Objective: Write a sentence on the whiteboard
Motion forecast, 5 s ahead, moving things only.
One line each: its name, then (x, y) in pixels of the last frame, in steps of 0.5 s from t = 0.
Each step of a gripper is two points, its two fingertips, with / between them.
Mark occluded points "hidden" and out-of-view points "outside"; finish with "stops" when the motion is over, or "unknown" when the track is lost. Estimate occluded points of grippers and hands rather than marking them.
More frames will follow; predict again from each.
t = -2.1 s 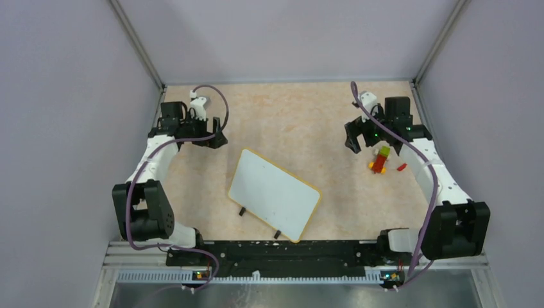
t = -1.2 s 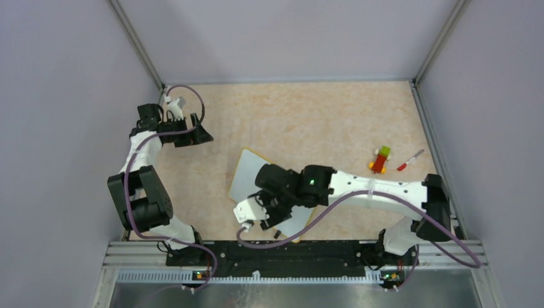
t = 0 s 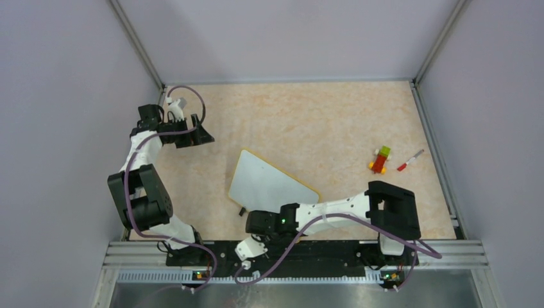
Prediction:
yellow-framed whiteboard: (274, 196) (279, 179) (282, 167) (286, 161) stops
white marker pen: (411, 159) (411, 159) (411, 159) (411, 159) (411, 159) (411, 159) (411, 159) (411, 159) (389, 139) (359, 112) (335, 93)
red marker cap: (402, 167) (402, 167) (402, 167) (402, 167) (402, 167) (402, 167) (402, 167) (402, 167) (380, 149) (351, 126) (328, 109)
robot's left gripper: (198, 142)/(213, 139) (199, 143)/(214, 140) (199, 143)/(214, 140) (199, 143)/(214, 140) (207, 135)/(224, 136) (204, 127)/(222, 128) (203, 122)/(222, 123) (203, 124)/(222, 123) (198, 109)/(217, 111) (248, 89)/(264, 102) (305, 107)/(318, 120)
robot's right gripper: (275, 238)/(273, 234) (285, 223)/(282, 218) (308, 199)/(305, 193) (316, 186)/(315, 180) (359, 150)/(366, 142) (406, 154)/(418, 155) (403, 164)/(413, 168) (409, 156)/(409, 156) (399, 124)/(400, 124) (353, 79)/(354, 79) (333, 92)/(334, 92)

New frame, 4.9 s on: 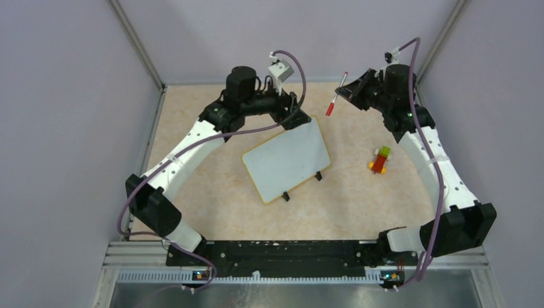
white marker pen: (337, 93) (329, 94) (322, 96) (310, 122) (309, 140) (312, 149) (312, 151) (313, 151) (317, 148) (328, 142) (331, 142)
red marker cap: (330, 109) (322, 110) (310, 111) (291, 130) (289, 145) (293, 151) (293, 153) (294, 154) (297, 150) (245, 139) (223, 149)
robot's left gripper: (297, 104)/(310, 117) (318, 114)/(327, 121) (312, 117)/(313, 117) (291, 133)/(291, 134) (292, 151)/(292, 153) (296, 157)/(296, 158) (295, 157)/(295, 160) (294, 154)/(294, 161) (297, 153)/(297, 153) (239, 132)/(239, 132) (220, 157)/(220, 157)
robot's right gripper: (337, 90)/(338, 91) (328, 94)/(328, 94) (321, 99)/(328, 102) (321, 123)/(327, 118) (307, 145)/(309, 141) (303, 150)/(305, 147) (304, 150)/(305, 149) (305, 151)/(306, 150) (313, 147)/(313, 146) (330, 137)/(330, 136) (329, 143)/(330, 142)

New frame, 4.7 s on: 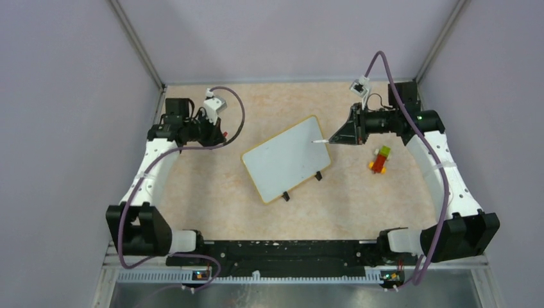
yellow-framed whiteboard: (286, 159) (286, 159) (286, 159) (286, 159) (288, 160) (291, 164) (295, 168) stops
white marker pen: (332, 140) (331, 143) (331, 145) (331, 146) (331, 151) (326, 157) (321, 163) (308, 168) (292, 169) (286, 169) (283, 169)
red marker cap: (224, 135) (222, 158) (221, 173) stops
robot's left gripper: (225, 139)/(225, 139) (220, 163)/(221, 163) (218, 171)/(224, 174) (240, 132)/(245, 136) (275, 155)/(279, 158) (287, 163)/(290, 165) (275, 152)/(279, 154) (246, 145)/(251, 153) (248, 151)/(253, 158) (256, 157)/(259, 160) (259, 158)/(259, 158)
robot's right gripper: (329, 140)/(330, 139) (329, 144)/(330, 143) (329, 144)/(330, 143) (329, 144)/(330, 143) (333, 152)/(333, 151) (332, 163)/(333, 161) (321, 167)/(322, 165) (302, 171)/(303, 170) (289, 167)/(289, 165) (278, 168)/(278, 166) (274, 167)/(275, 165)

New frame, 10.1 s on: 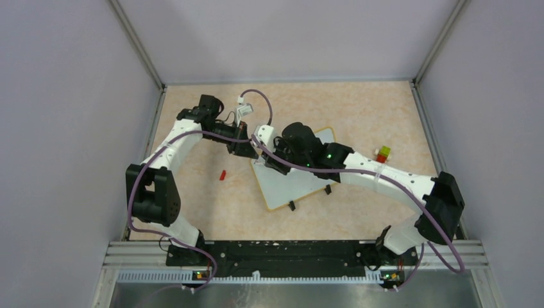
robot's right gripper: (265, 163)/(266, 161) (268, 169)/(269, 167) (272, 171)/(273, 169) (267, 175)/(268, 173) (272, 166)/(273, 164) (272, 167)/(272, 166) (276, 164)/(277, 162) (274, 164)/(275, 162) (274, 165)/(274, 163) (276, 171)/(276, 169) (278, 168)/(279, 166)

